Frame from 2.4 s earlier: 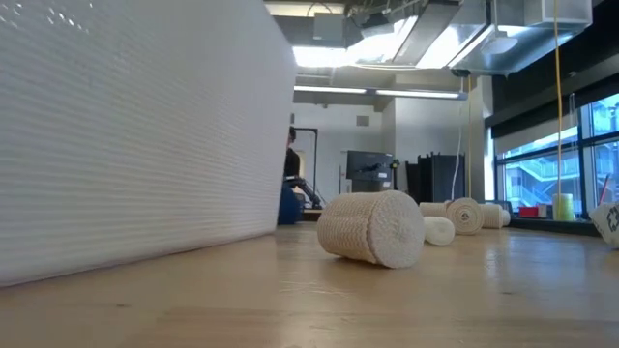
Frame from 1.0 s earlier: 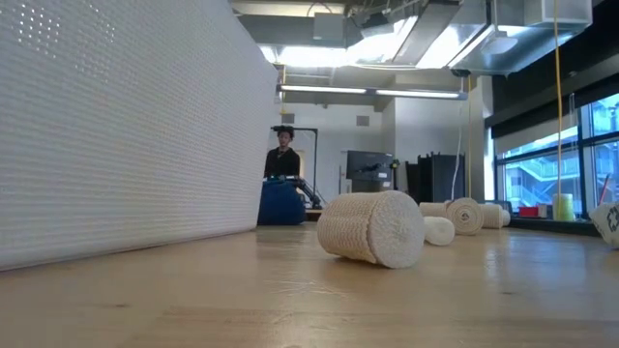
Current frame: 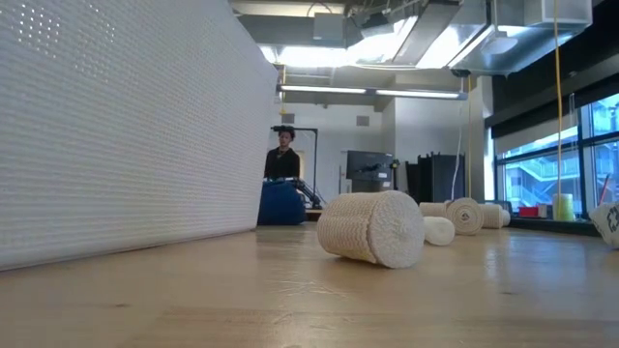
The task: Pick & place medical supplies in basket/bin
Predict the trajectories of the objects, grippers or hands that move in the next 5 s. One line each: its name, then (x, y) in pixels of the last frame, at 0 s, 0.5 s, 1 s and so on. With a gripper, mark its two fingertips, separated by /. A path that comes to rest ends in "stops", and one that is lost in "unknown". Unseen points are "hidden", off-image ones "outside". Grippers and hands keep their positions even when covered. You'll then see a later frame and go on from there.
white perforated plastic basket: (118, 126) (121, 127) (125, 128) (127, 128) (128, 128) (129, 128) (130, 128) (132, 127) (131, 124) stops

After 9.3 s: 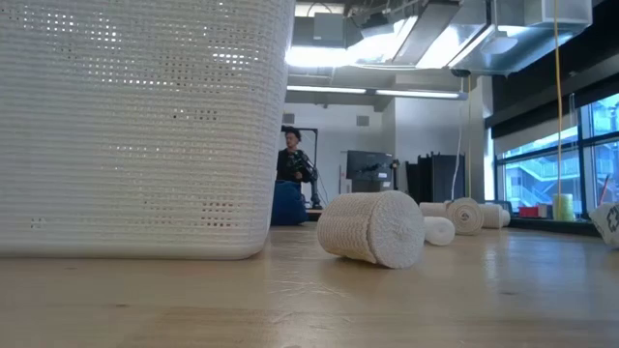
black robot gripper: outside outside (440, 24)/(453, 41) (433, 35)/(447, 48) (431, 39)/(446, 53) (431, 44)/(449, 54) (427, 52)/(450, 56) (391, 71)/(413, 80) (423, 165)/(438, 161) (443, 184)/(456, 181) (462, 203)/(474, 201)

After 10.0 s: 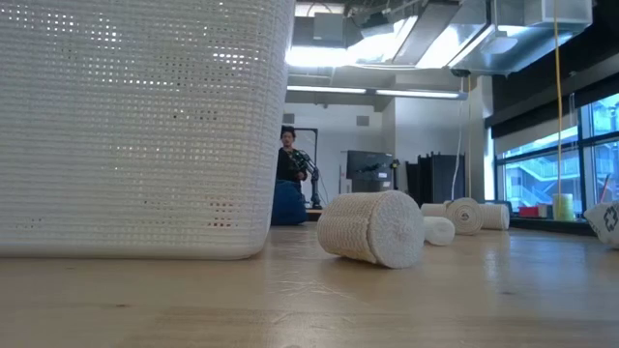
white perforated plastic basket: (139, 120) (139, 120) (139, 120) (139, 120) (143, 120) (161, 120) (178, 120) stops
short beige bandage roll: (370, 229) (370, 229) (370, 229) (370, 229) (370, 229) (376, 229) (399, 229) (395, 230) stops
black robot gripper: outside outside outside outside outside (230, 142)/(246, 140) (237, 166)/(254, 161) (228, 149)/(244, 146) (298, 112)/(309, 110) (421, 61)/(426, 60) (427, 111)/(437, 109)

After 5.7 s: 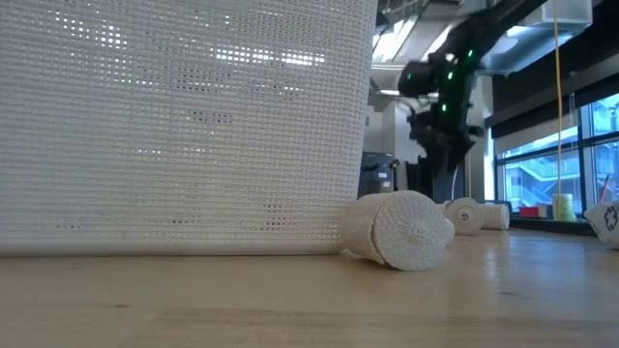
long beige bandage roll: (465, 217) (456, 196) (438, 158) (421, 120) hidden hidden hidden hidden hidden hidden hidden
black robot gripper: (434, 178)/(452, 174) (436, 186)/(452, 183) (422, 154)/(438, 154) (407, 122)/(425, 125) outside outside outside (204, 152)/(230, 155) (202, 131)/(229, 131) (200, 110)/(227, 108) outside

